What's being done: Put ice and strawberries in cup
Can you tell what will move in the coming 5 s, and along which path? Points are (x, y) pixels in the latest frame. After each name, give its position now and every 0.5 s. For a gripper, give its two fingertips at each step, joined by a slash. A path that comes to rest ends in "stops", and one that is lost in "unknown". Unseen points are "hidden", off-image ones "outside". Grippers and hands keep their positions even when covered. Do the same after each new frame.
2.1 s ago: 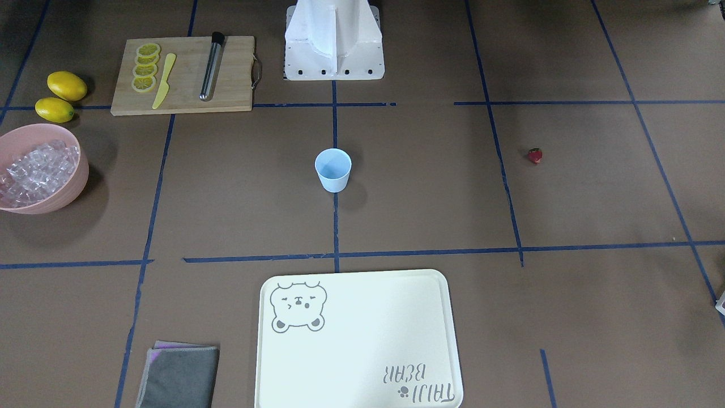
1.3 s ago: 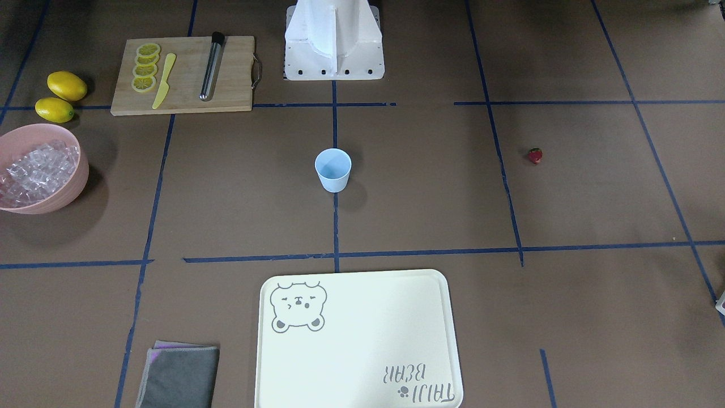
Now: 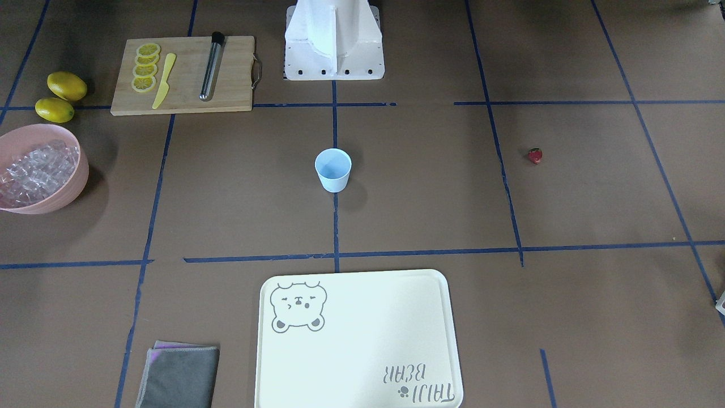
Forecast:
clear ice cube: (34, 161) (34, 161) (34, 161) (34, 161) (33, 158) (32, 155) (41, 156) (148, 162) (267, 167) (292, 171) (311, 175)
robot's right gripper: outside (39, 140)/outside (54, 145)/(12, 154) (58, 149)/(19, 158) (55, 152)/(24, 159) (46, 154)/(36, 156) (52, 154)/(40, 156) (134, 160)/(122, 162) (275, 167)/(264, 168) (329, 152)/(318, 153) (335, 153)/(325, 154)

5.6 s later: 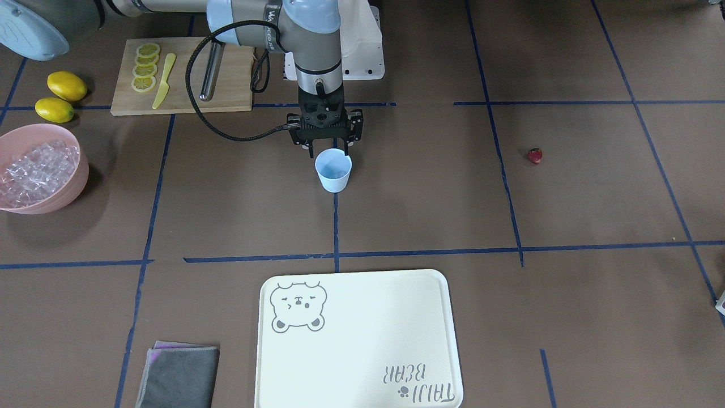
clear ice cube: (38, 177) (38, 177) (38, 177) (38, 177) (38, 177) (38, 177) (38, 177) (38, 177) (38, 177) (38, 177) (93, 168)
robot's right gripper: (344, 153)/(315, 155) (346, 153)/(305, 156) (280, 160)/(235, 167) (155, 163)/(104, 176) (52, 151)/outside (46, 165)/outside (60, 168)/(13, 180) (60, 169)/(18, 180) (59, 172)/(24, 181) (50, 175)/(35, 179) (44, 163)/(27, 167)

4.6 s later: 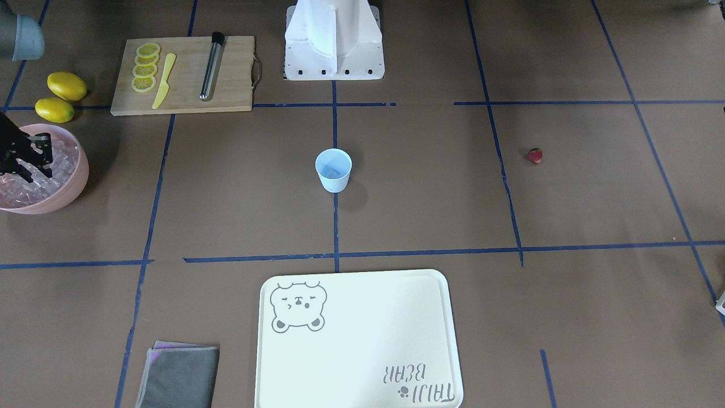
clear ice cube: (38, 177) (105, 166) (171, 155) (237, 145) (318, 142) (332, 152) (333, 166) (333, 178) stops
robot's right gripper: (49, 173)/(34, 178) (47, 161)/(29, 166) (135, 157)/(118, 161) (256, 146)/(241, 147) (334, 144)/(320, 144) (344, 148)/(330, 148) (349, 150)/(317, 150) (328, 151)/(284, 153) (218, 158)/(170, 168) (92, 159)/(41, 173) (47, 160)/outside

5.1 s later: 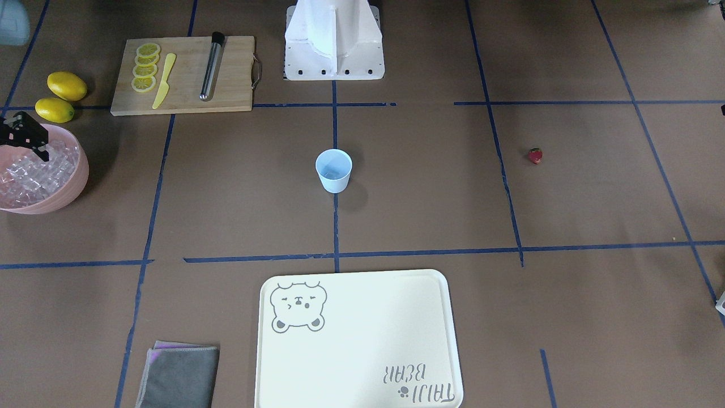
clear ice cube: (17, 172) (17, 172) (17, 172) (17, 172) (17, 172) (17, 172) (17, 172) (15, 169) (13, 166) (85, 160) (162, 153)
robot's right gripper: (43, 164)/outside (38, 170)/outside (41, 168)/outside (37, 166)/outside (37, 167)/(0, 174) (38, 167)/(2, 174) (29, 170)/(12, 173) (27, 167)/(11, 171) (25, 165)/(8, 168) (47, 170)/(30, 173) (149, 164)/(132, 166)

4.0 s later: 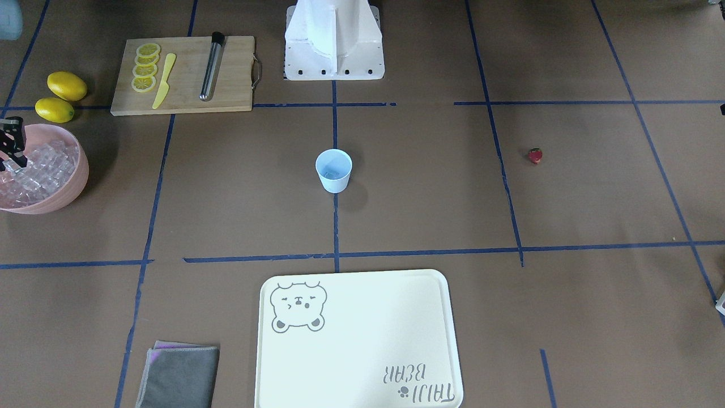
clear ice cube: (12, 165) (89, 159) (166, 153) (241, 147) (313, 141) (329, 147) (334, 155) (337, 164) (340, 172) stops
robot's left gripper: outside/(721, 114) outside/(720, 113) outside/(721, 113) outside/(721, 113) outside/(721, 113) outside/(721, 113) outside/(721, 113) outside/(721, 113) outside/(721, 111) outside outside/(698, 124)
robot's right gripper: (26, 165)/(9, 168) (50, 171)/(33, 173) (158, 163)/(140, 165) (268, 144)/(252, 145) (328, 141)/(313, 141) (337, 146)/(323, 145) (341, 155)/(327, 155) (345, 155)/(317, 155) (348, 157)/(305, 159) (272, 190)/(223, 197) (79, 215)/(16, 234)

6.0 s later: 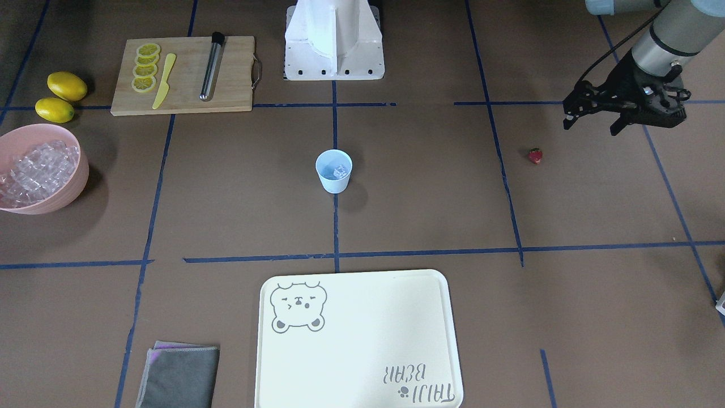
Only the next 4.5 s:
red strawberry: (535, 155) (535, 155) (535, 155) (535, 155) (535, 155) (535, 155) (528, 139) (521, 124) (499, 118) (476, 120)
robot's left gripper: (607, 134)/(564, 128) (576, 150)/(537, 146) (566, 156)/(530, 152) (558, 156)/(523, 154) (553, 156)/(519, 155) (551, 157)/(520, 156) (537, 157)/(525, 156) (528, 134)/(515, 133) (508, 112)/(494, 111) (451, 139)/(437, 138)

